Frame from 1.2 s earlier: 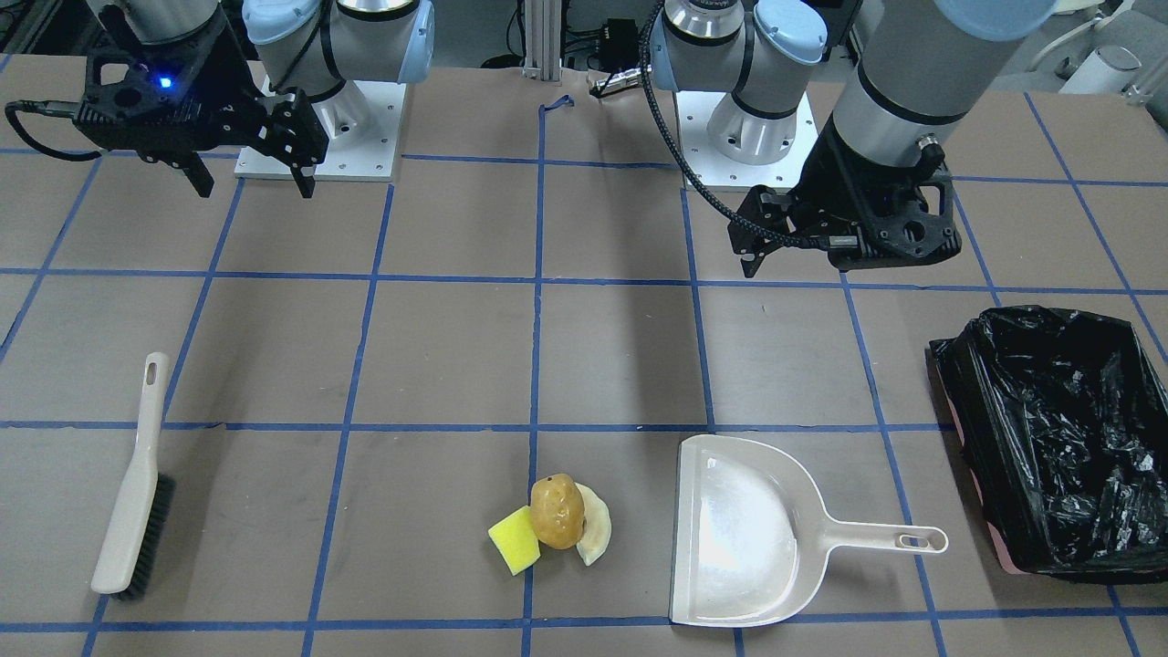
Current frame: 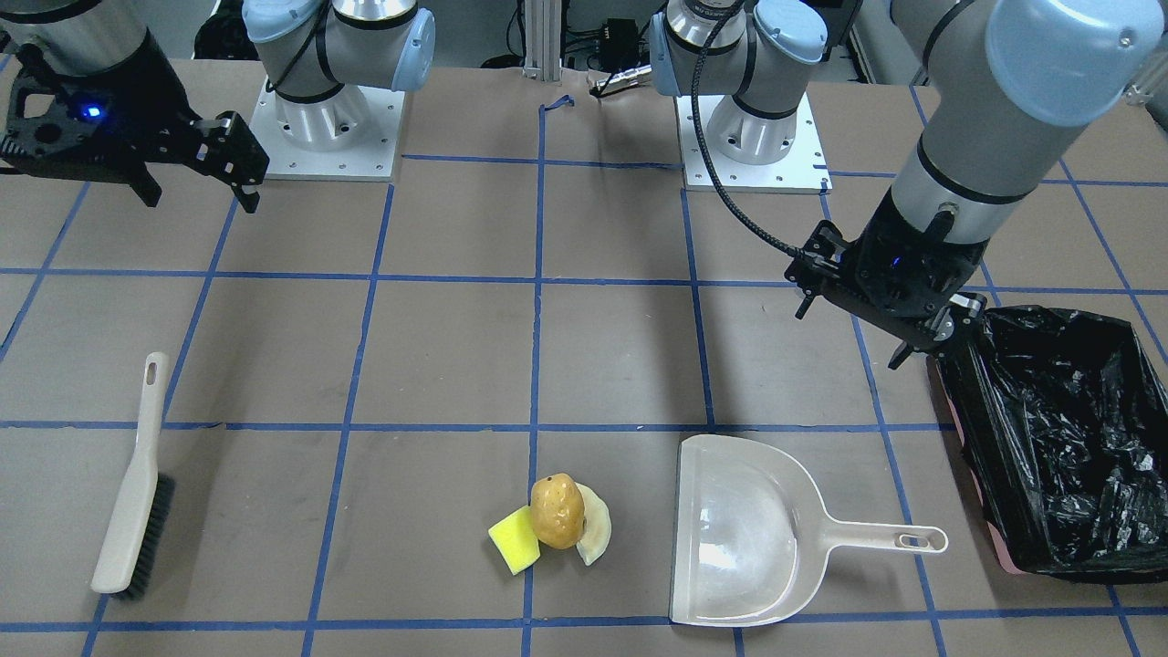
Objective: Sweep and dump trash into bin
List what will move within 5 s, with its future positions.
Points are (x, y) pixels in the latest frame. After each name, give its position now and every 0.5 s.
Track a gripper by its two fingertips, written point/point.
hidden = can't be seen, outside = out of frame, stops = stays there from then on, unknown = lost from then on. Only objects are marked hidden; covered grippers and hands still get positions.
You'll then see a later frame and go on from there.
white hand brush: (135, 484) (135, 484) (135, 484) (135, 484) (135, 484) (135, 484) (135, 484) (135, 484) (135, 484) (150, 489) (171, 496)
robot's left gripper: (885, 361)/(802, 316) (900, 437)/(856, 362) (921, 510)/(907, 434) (910, 552)/(898, 480) (896, 569)/(886, 502) (888, 556)/(883, 521) (885, 549)/(880, 522) (875, 544)/(870, 518) (867, 541)/(860, 515) (872, 536)/(865, 510) (873, 533)/(866, 507)
robot's right gripper: (252, 210)/(161, 204) (174, 280)/(79, 276) (166, 334)/(83, 334) (183, 365)/(108, 366) (192, 377)/(123, 379) (196, 384)/(130, 386) (192, 388)/(132, 389) (190, 394)/(130, 394) (181, 397)/(139, 397) (174, 399)/(153, 399) (173, 405)/(152, 406)

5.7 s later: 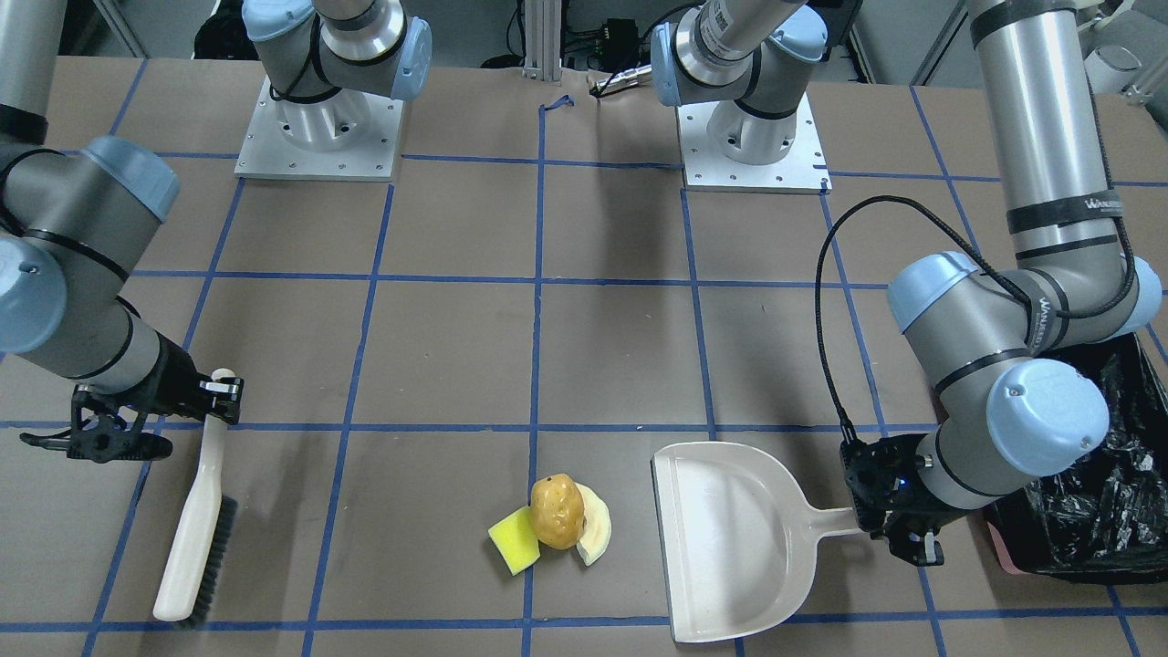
white hand brush: (199, 505) (299, 514) (372, 513) (442, 511) (486, 510) (530, 510) (575, 509) (621, 507) (668, 506) (668, 499) (648, 490)
yellow and green sponge: (515, 540) (515, 540) (515, 540) (515, 540) (543, 544) (572, 547) (608, 552) (653, 557) (698, 562) (703, 558) (689, 550)
brown potato: (557, 511) (557, 511) (557, 511) (557, 511) (578, 509) (600, 507) (631, 505) (675, 504) (718, 502) (743, 508) (759, 518)
pale crescent-shaped pastry: (589, 522) (589, 522) (589, 522) (589, 522) (610, 517) (632, 512) (660, 506) (694, 499) (729, 491) stops
robot's right gripper: (237, 416)/(217, 416) (328, 423)/(307, 423) (411, 417)/(391, 417) (465, 412)/(446, 411) (505, 402)/(486, 400) (552, 405)/(534, 403) (611, 411)/(592, 407) (662, 403)/(643, 399) (702, 408)/(683, 403) (729, 398)/(709, 394) (693, 392)/(673, 387)

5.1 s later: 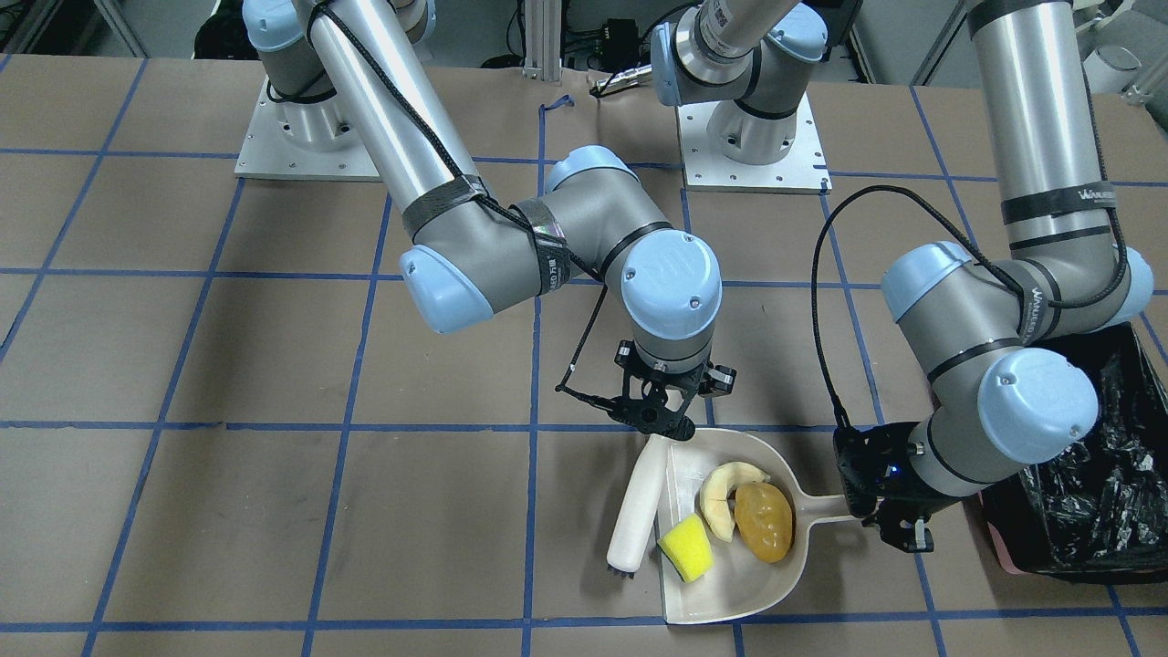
white hand brush: (642, 487) (580, 474) (456, 467) (292, 464) (199, 471) (134, 476) (131, 476) (131, 476) (134, 475) (140, 472) (146, 469)
white dustpan: (750, 522) (750, 522) (777, 505) (821, 478) (951, 420) (1065, 375) (1129, 365) (1162, 367) (1166, 376) (1166, 387) (1166, 398)
yellow and green sponge: (686, 547) (686, 547) (714, 529) (759, 500) (890, 441) (1004, 394) (1066, 381) (1102, 379) (1112, 386) (1114, 394) (1114, 401)
brown potato: (763, 520) (763, 520) (791, 504) (836, 478) (968, 424) (1081, 382) (1139, 371) (1165, 369) hidden hidden hidden
pale crescent-shaped pastry: (726, 495) (726, 495) (752, 478) (794, 450) (919, 394) (1030, 352) (1096, 346) (1134, 347) (1147, 357) (1153, 368) (1157, 379)
robot's left gripper: (864, 521)/(858, 495) (863, 520)/(857, 495) (879, 514)/(872, 487) (945, 483)/(937, 456) (1083, 438)/(1075, 411) outside outside outside outside outside outside
robot's right gripper: (685, 388)/(666, 383) (638, 368)/(619, 361) (503, 371)/(482, 365) (341, 364)/(318, 361) (213, 375)/(190, 373) (183, 385)/(161, 384) (173, 387)/(151, 387) (171, 390)/(150, 389) (173, 390)/(153, 389) (175, 392)/(154, 391) (185, 390)/(138, 389)

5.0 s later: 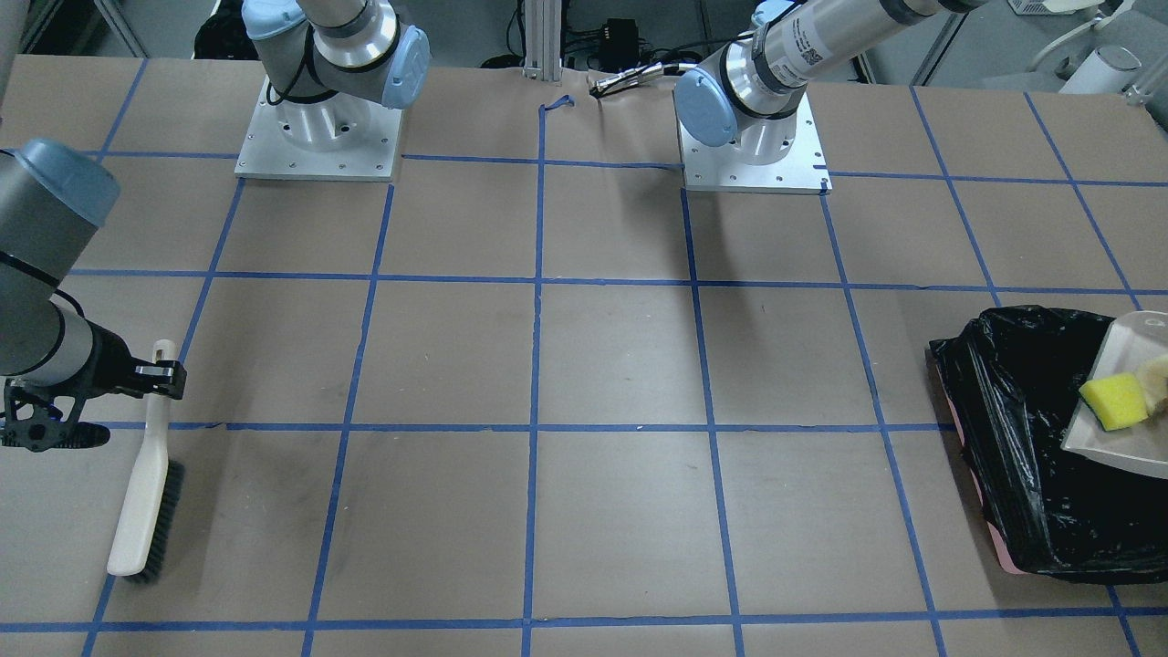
white dustpan: (1166, 398) (1166, 399) (1158, 400) (1140, 402) (1082, 420) (963, 461) (843, 502) (808, 513) (782, 521) (759, 527) (758, 526)
yellow and green sponge: (1115, 401) (1078, 396) (1053, 392) hidden hidden hidden (1053, 392) hidden hidden hidden hidden
pale crescent-shaped pastry: (1159, 380) (1084, 365) (1035, 356) (1035, 356) (1035, 356) (1035, 356) (1035, 356) hidden hidden hidden hidden
robot's left gripper: outside outside outside outside outside (1133, 493)/(1126, 465) (977, 531)/(973, 503) (921, 540)/(919, 513) (900, 541)/(897, 515) (880, 540)/(875, 514) (872, 533)/(868, 504)
robot's right gripper: (185, 390)/(140, 389) (161, 373)/(82, 369) (115, 306)/(18, 298) (211, 247)/(108, 243) (288, 244)/(191, 248) (291, 244)/(195, 248) (294, 239)/(199, 243) (296, 234)/(202, 238) stops

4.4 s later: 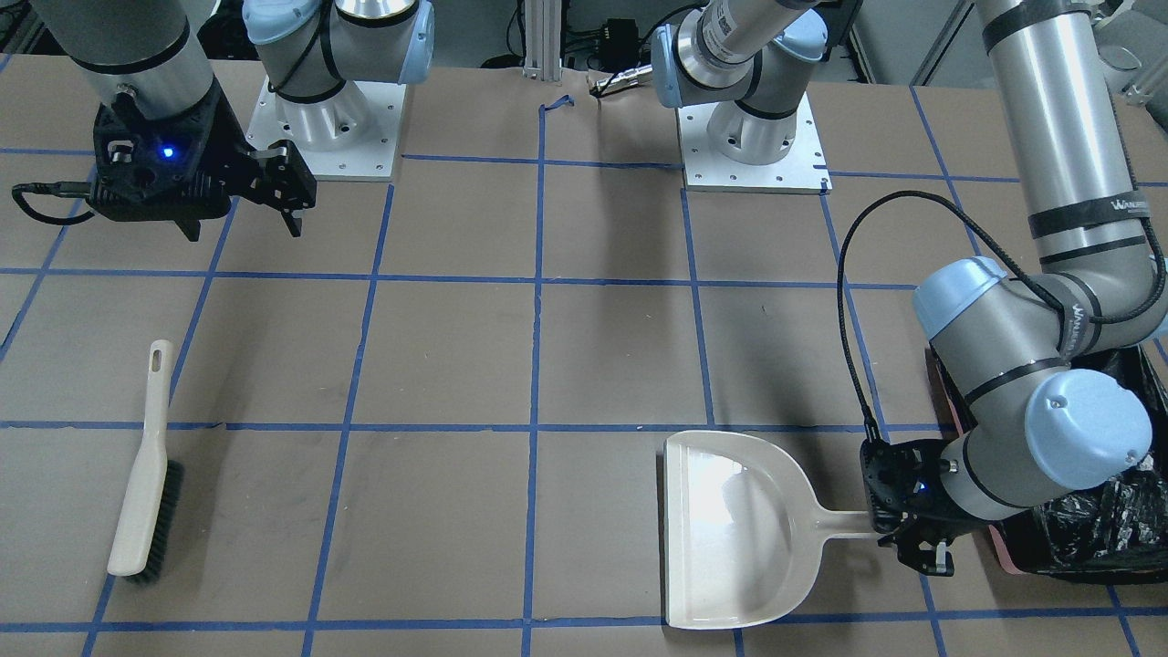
robot's left gripper: (881, 540)/(877, 514) (871, 534)/(867, 506) (907, 528)/(898, 484) (938, 439)/(922, 390) (874, 396)/(845, 345) (859, 376)/(824, 322) (862, 373)/(826, 318) (864, 372)/(828, 316) (860, 371)/(818, 318) (864, 364)/(806, 319) (864, 351)/(787, 312)
robot's right gripper: (297, 232)/(204, 236) (297, 231)/(204, 235) (298, 226)/(206, 231) (298, 226)/(205, 230) (297, 223)/(205, 227) (298, 223)/(206, 227) (303, 224)/(213, 229) (305, 222)/(215, 227) (302, 209)/(209, 214) (297, 189)/(201, 193) (301, 190)/(207, 194)

